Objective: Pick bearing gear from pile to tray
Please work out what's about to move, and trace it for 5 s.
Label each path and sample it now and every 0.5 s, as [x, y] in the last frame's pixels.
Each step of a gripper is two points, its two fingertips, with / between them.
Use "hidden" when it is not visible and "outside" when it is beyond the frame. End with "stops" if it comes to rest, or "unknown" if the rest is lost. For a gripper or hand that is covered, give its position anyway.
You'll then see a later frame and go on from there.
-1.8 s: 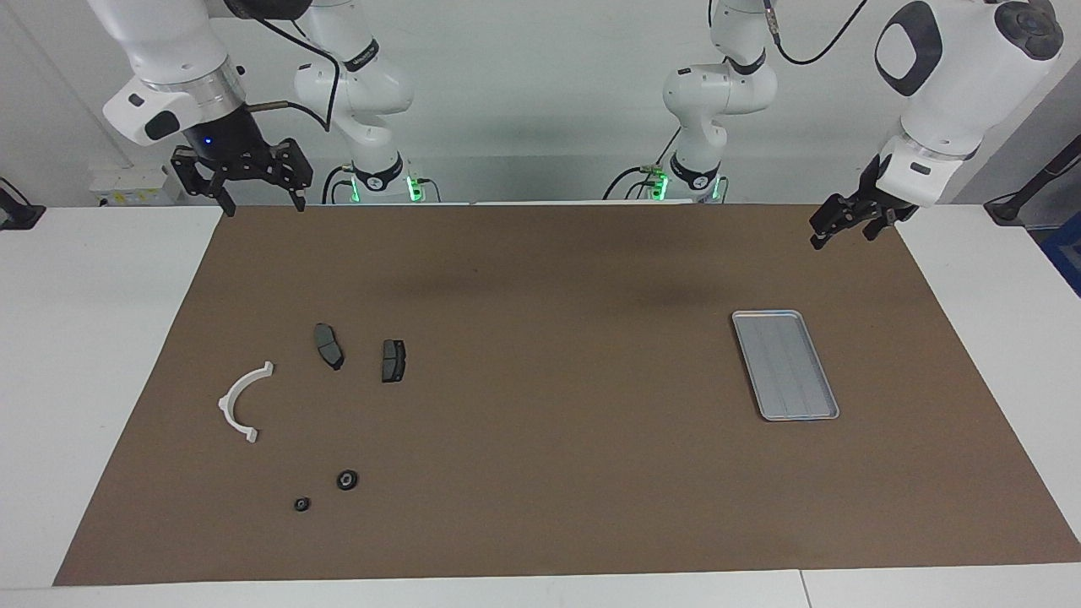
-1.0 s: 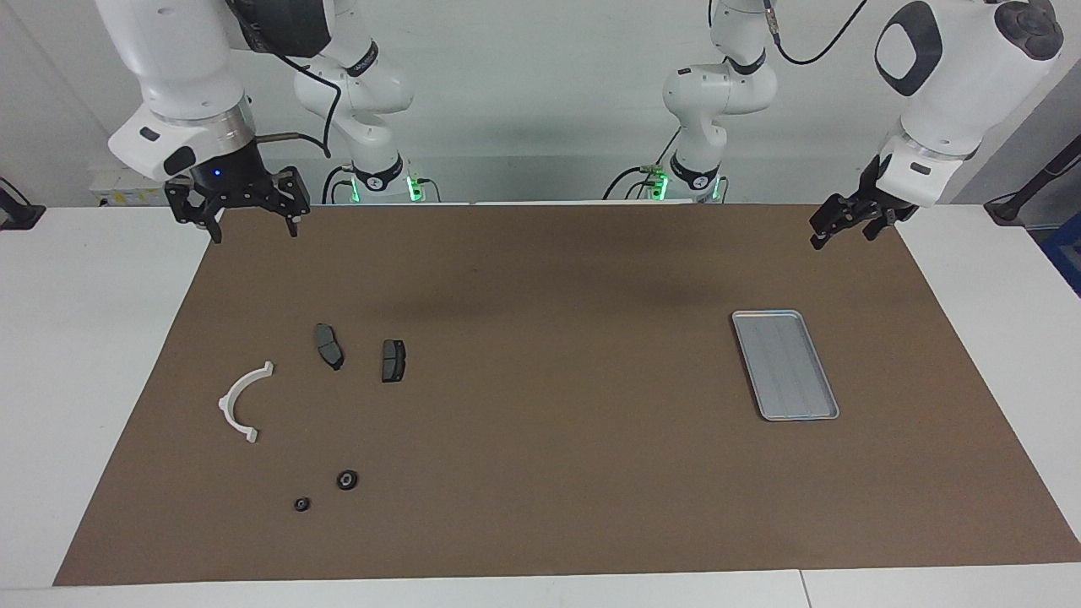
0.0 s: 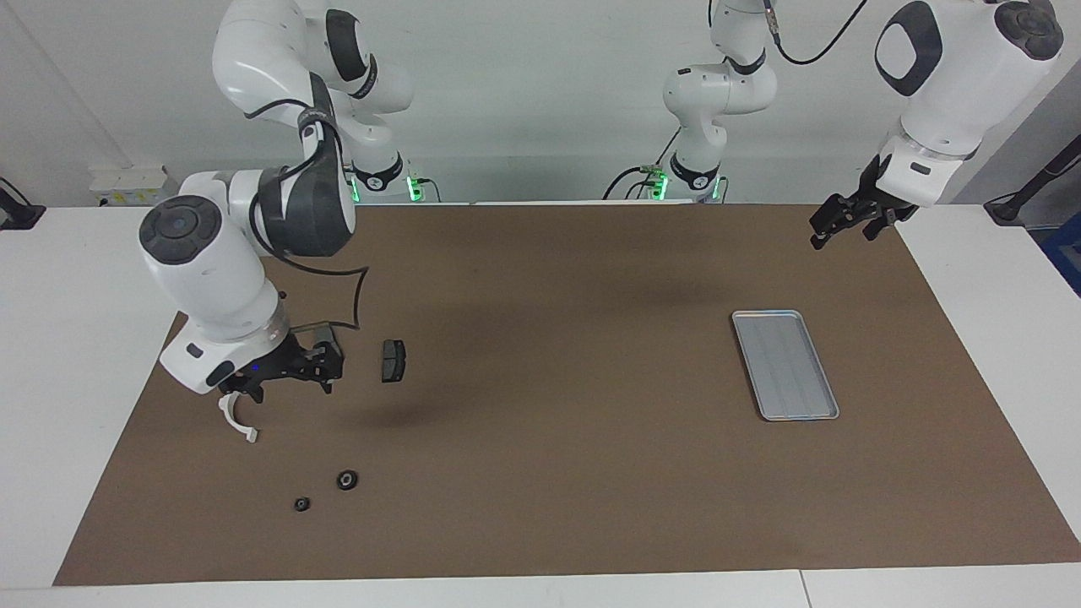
larger black bearing gear: [346, 480] [346, 480] [346, 480] [346, 480] [346, 480] [346, 480] [346, 480] [365, 471] [438, 439] [538, 395] [595, 370]
robot's right gripper: [263, 397]/[326, 389] [292, 444]/[350, 436] [313, 463]/[367, 456] [318, 474]/[371, 467] [321, 478]/[370, 472] [324, 484]/[367, 479] [336, 486]/[356, 484] [337, 485]/[357, 483] [424, 439]/[444, 441] [520, 395]/[538, 400] [582, 368]/[599, 375]

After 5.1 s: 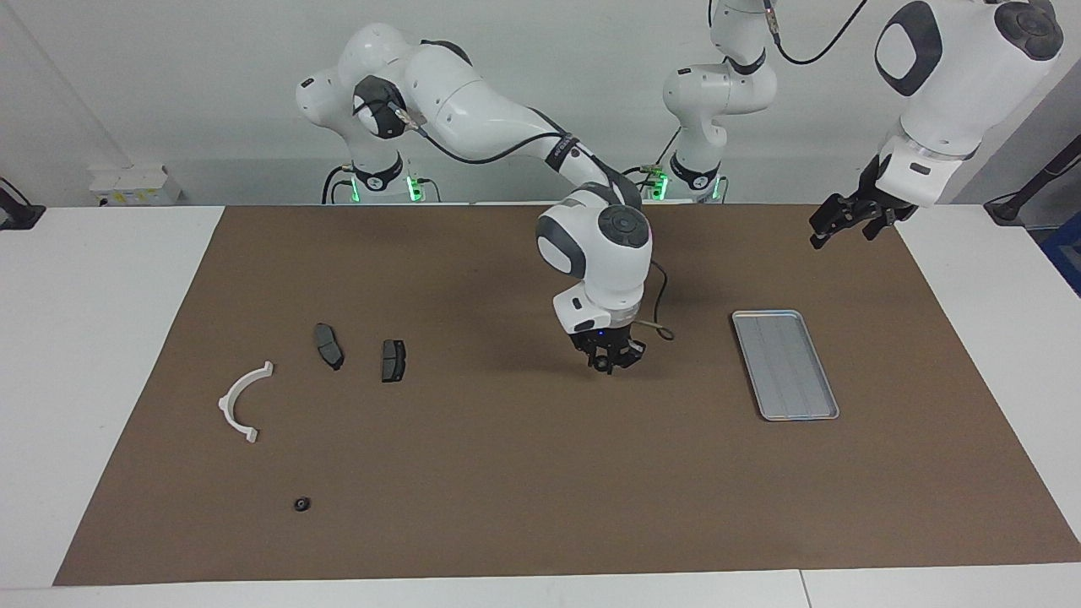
robot's left gripper: [820, 243]/[869, 234] [819, 243]/[869, 234] [820, 243]/[869, 233] [816, 245]/[863, 233] [723, 304]/[763, 282] [621, 360]/[659, 337] [599, 369]/[634, 348] [592, 369]/[626, 349] [595, 372]/[627, 352] stops
robot's right gripper: [592, 366]/[608, 372] [600, 368]/[616, 374] [595, 367]/[618, 377] [540, 377]/[586, 394] [420, 418]/[475, 422] [295, 452]/[354, 442] [287, 475]/[343, 463] [277, 500]/[332, 485] [277, 506]/[328, 493] [276, 510]/[326, 498] [283, 511]/[320, 502]

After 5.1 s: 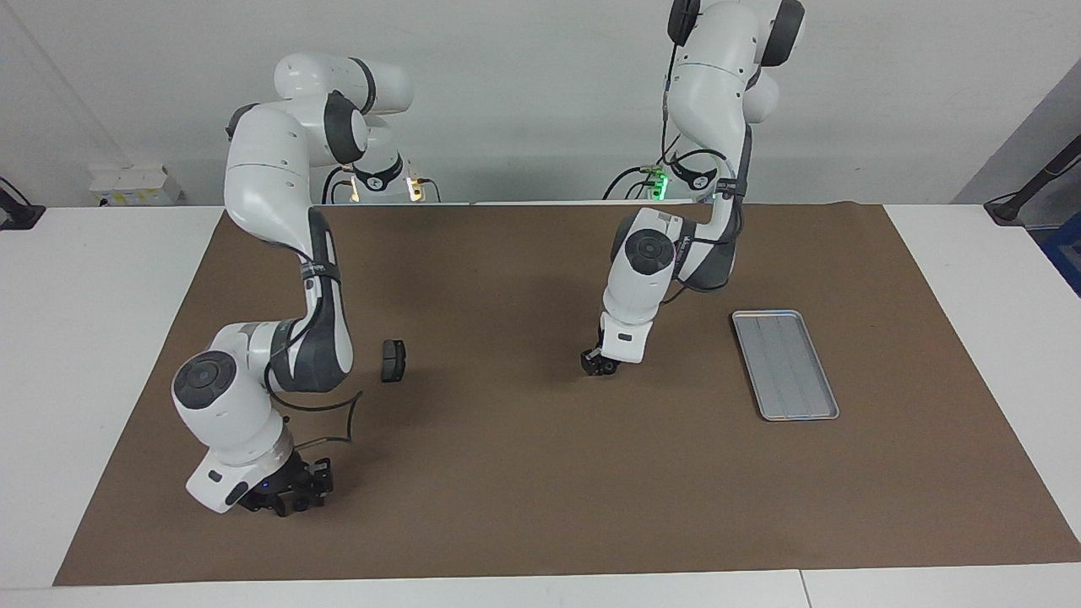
larger black bearing gear: [605, 365] [612, 363] [689, 352] [789, 341] [784, 342] [778, 340] stops
smaller black bearing gear: [302, 503] [302, 503] [301, 500] [346, 463] [476, 416] [563, 384] [596, 379] stops
robot's left gripper: [601, 373]/[618, 362] [612, 370]/[625, 361] [684, 359]/[698, 350] [786, 345]/[801, 339] [784, 344]/[798, 339] [777, 342]/[791, 337] [773, 343]/[787, 338] [769, 344]/[785, 338] [771, 350]/[807, 335] [749, 358]/[784, 338] [660, 378]/[695, 355]
robot's right gripper: [283, 511]/[319, 502] [294, 509]/[312, 505] [297, 505]/[311, 501] [343, 465]/[356, 464] [467, 417]/[480, 420] [551, 384]/[563, 388] [586, 380]/[597, 385] [588, 382]/[599, 386] [587, 382]/[601, 388] [536, 379]/[583, 395] [368, 362]/[432, 363]

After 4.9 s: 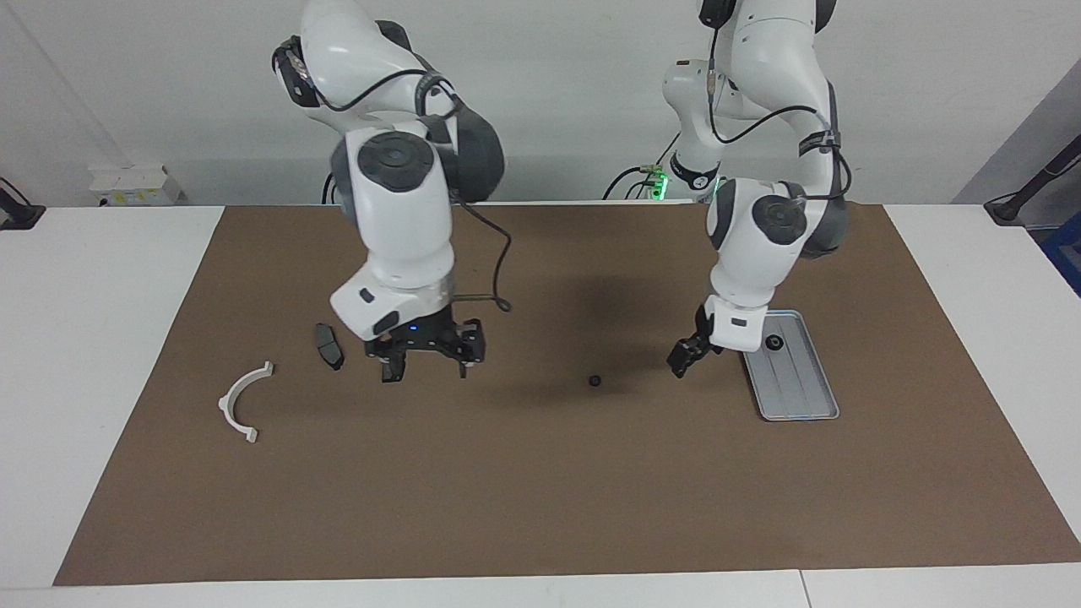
smaller black bearing gear: [595, 380] [593, 381] [591, 382] hidden hidden hidden [726, 370] [786, 368] [792, 369] [787, 372] [784, 375]
robot's left gripper: [684, 373]/[719, 351] [605, 393]/[641, 369] [585, 394]/[620, 369] [583, 393]/[612, 372] [588, 392]/[605, 380] [607, 389]/[615, 382] [740, 371]/[749, 365] [786, 374]/[795, 369] [795, 374]/[804, 369] [789, 377]/[797, 373] [785, 379]/[794, 375]
robot's right gripper: [401, 370]/[463, 373] [257, 316]/[327, 311] [227, 239]/[300, 235] [219, 225]/[285, 224] [215, 224]/[280, 223] [215, 222]/[281, 221] [207, 214]/[274, 213] stops

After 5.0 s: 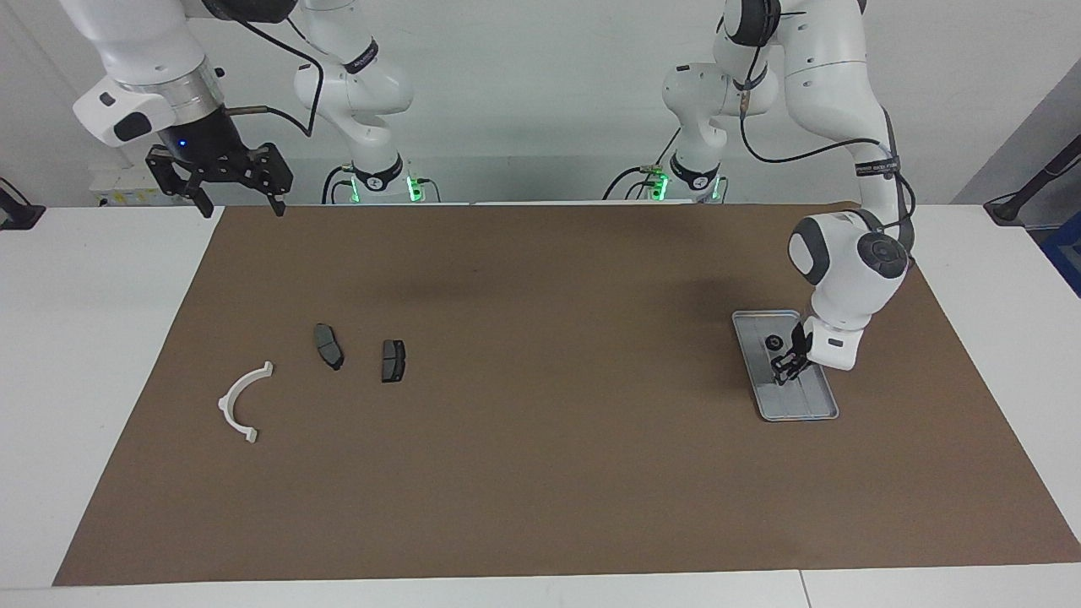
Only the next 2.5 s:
robot's left gripper: [785, 379]/[794, 375] [798, 365]/[829, 348] [824, 262]/[862, 245] [825, 249]/[866, 232] [837, 233]/[885, 220] [830, 235]/[879, 224]
robot's right gripper: [212, 213]/[279, 212] [209, 203]/[276, 202] [209, 185]/[276, 184] [212, 188]/[279, 188] stops

